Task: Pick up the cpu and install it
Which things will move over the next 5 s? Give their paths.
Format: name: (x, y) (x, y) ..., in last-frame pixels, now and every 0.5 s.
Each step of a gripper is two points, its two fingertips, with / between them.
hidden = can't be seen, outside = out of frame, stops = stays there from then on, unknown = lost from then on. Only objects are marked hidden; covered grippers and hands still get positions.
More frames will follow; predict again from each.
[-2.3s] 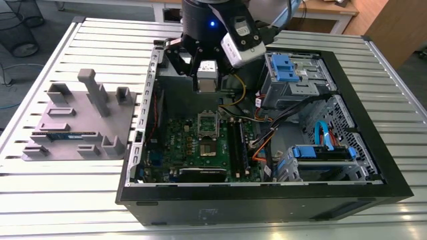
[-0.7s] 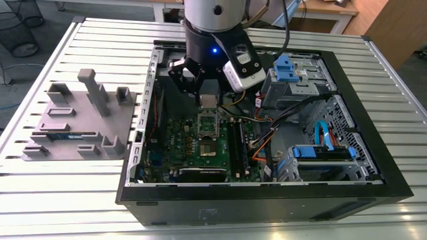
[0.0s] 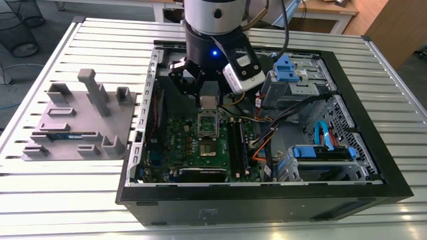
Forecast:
silver square CPU: (209, 103) (209, 104) (209, 104) (208, 105) (208, 105) (208, 106) (208, 107) (208, 108) (207, 109) stops
gripper: (220, 106)/(201, 107) (220, 107)/(201, 108) (220, 108)/(201, 109) (220, 108)/(201, 109) (220, 108)/(201, 109) (219, 109)/(201, 110) (219, 110)/(201, 111) (219, 111)/(201, 112) (219, 112)/(201, 114) stops

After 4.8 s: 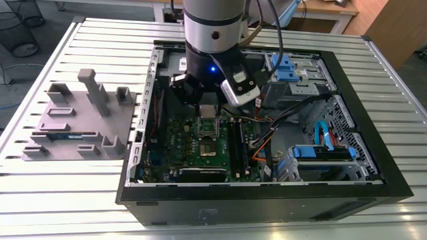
silver square CPU: (207, 111) (207, 113) (207, 114) (207, 116) (207, 118) (207, 119) (207, 120) (207, 121) (207, 122) stops
gripper: (219, 114)/(201, 116) (219, 116)/(201, 117) (219, 117)/(201, 118) (219, 119)/(201, 120) (219, 121)/(201, 122) (219, 123)/(201, 124) (219, 123)/(201, 124) (219, 124)/(201, 125) (219, 125)/(201, 126) stops

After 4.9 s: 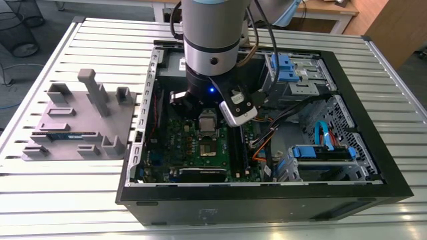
silver square CPU: (207, 124) (207, 126) (207, 128) (207, 130) (207, 132) (207, 133) (207, 134) (206, 135) (206, 136) stops
gripper: (218, 128)/(201, 129) (218, 129)/(201, 130) (218, 131)/(201, 132) (218, 133)/(201, 134) (218, 135)/(201, 136) (218, 136)/(201, 137) (218, 137)/(201, 137) (218, 138)/(201, 138) (218, 139)/(201, 139) stops

